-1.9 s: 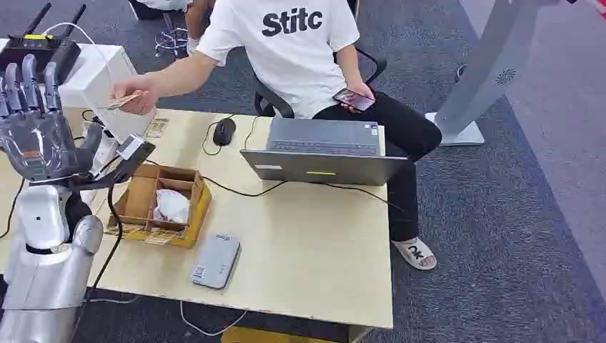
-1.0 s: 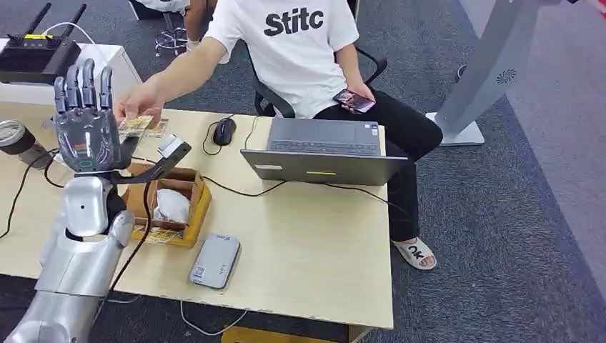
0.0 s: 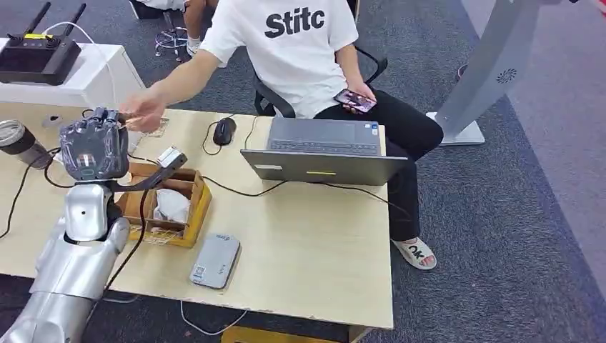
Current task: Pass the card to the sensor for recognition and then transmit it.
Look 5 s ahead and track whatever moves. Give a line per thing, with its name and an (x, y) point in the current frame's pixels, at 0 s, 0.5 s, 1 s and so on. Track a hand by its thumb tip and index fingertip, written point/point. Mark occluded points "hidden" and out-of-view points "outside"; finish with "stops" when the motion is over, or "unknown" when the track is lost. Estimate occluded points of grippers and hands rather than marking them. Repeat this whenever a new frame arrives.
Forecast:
yellow printed card: (127, 123) (135, 129) (144, 143) (142, 178) (177, 192) (196, 209) hidden hidden hidden (194, 270) hidden
smartphone: (355, 100) (378, 102) (420, 142) (410, 146) (410, 143) (409, 142) (409, 142) (408, 143) (408, 143) (409, 142) (398, 118)
robot hand: (124, 129)/(125, 117) (142, 135)/(141, 121) (152, 145)/(150, 131) (141, 187)/(137, 173) (175, 199)/(175, 186) (194, 217)/(198, 203) (199, 235)/(204, 221) (203, 251)/(207, 237) (199, 262)/(203, 249) (190, 272)/(193, 259) (180, 266)/(181, 254)
human hand on the left: (122, 115)/(125, 122) (169, 120)/(175, 130) (162, 126)/(169, 131) (164, 124)/(169, 132) (164, 124)/(170, 132) (165, 124)/(170, 132) (165, 124)/(170, 132) (165, 124)/(170, 132) (166, 123)/(172, 131) (169, 122)/(175, 130) (171, 122)/(177, 131)
human hand on the right: (375, 100)/(361, 113) (396, 101)/(384, 116) (438, 145)/(426, 156) (428, 150)/(413, 159) (427, 147)/(413, 157) (426, 146)/(412, 156) (426, 146)/(412, 156) (425, 147)/(411, 156) (426, 145)/(412, 156) (426, 143)/(413, 155) (413, 115)/(405, 129)

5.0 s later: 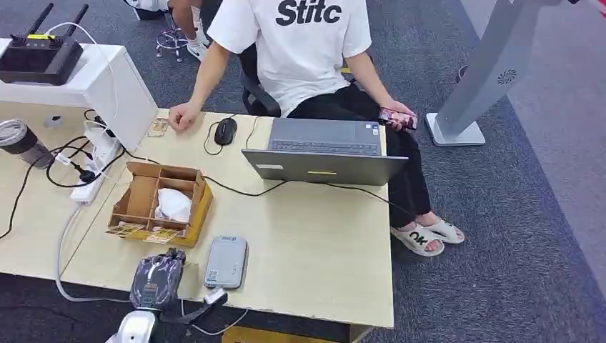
yellow printed card: hidden (133, 194) (109, 173) (69, 139) (146, 106) (151, 120) (154, 126) stops
smartphone: (398, 118) (422, 82) (423, 77) (414, 81) (411, 88) (411, 89) (411, 89) (408, 89) (404, 91) stops
robot hand: (180, 266)/(181, 254) (130, 203)/(127, 190) (102, 188)/(101, 168) (64, 145)/(62, 128) (107, 158)/(86, 108) (141, 182)/(133, 133) (157, 204)/(150, 153) (158, 221)/(153, 167) (158, 237)/(159, 184) (158, 251)/(164, 198) (153, 250)/(159, 199)
human hand on the left: (171, 122)/(177, 131) (145, 121)/(155, 133) (101, 156)/(113, 171) (62, 126)/(69, 138) (139, 99)/(133, 96) (165, 119)/(158, 127) (179, 149)/(167, 158) (185, 164)/(168, 172) (190, 161)/(173, 170) (192, 158)/(176, 166) (187, 163)/(170, 171)
human hand on the right: (413, 115)/(405, 129) (437, 76)/(428, 93) (437, 69)/(430, 87) (427, 73)/(419, 91) (425, 81)/(416, 99) (426, 81)/(416, 99) (426, 81)/(417, 99) (424, 82)/(414, 100) (421, 84)/(410, 102) stops

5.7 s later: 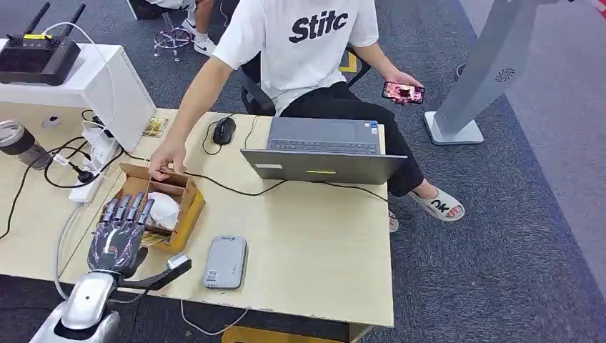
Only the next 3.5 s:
yellow printed card: (149, 238) (149, 238) (149, 238) hidden hidden (112, 168) (115, 127) (117, 94)
smartphone: (402, 93) (402, 93) (402, 92) (402, 90) (402, 89) (402, 89) (389, 72) (379, 58)
robot hand: (145, 249)/(151, 200) (149, 244)/(155, 209) (149, 238)/(153, 222) (143, 228)/(146, 214) (126, 204)/(129, 192) (109, 180)/(111, 169) (118, 155)/(113, 131) (126, 135)/(115, 100)
human hand on the left: (179, 171)/(161, 178) (179, 171)/(161, 178) (179, 171)/(161, 178) (169, 170)/(155, 178) (143, 168)/(139, 179) (117, 167)/(123, 180) (119, 124)/(125, 135) (120, 90)/(126, 99)
human hand on the right: (420, 86)/(408, 103) (420, 86)/(408, 103) (420, 85)/(408, 102) (420, 83)/(407, 100) (420, 83)/(408, 100) (420, 82)/(408, 100) (402, 61)/(396, 80) (387, 45)/(386, 64)

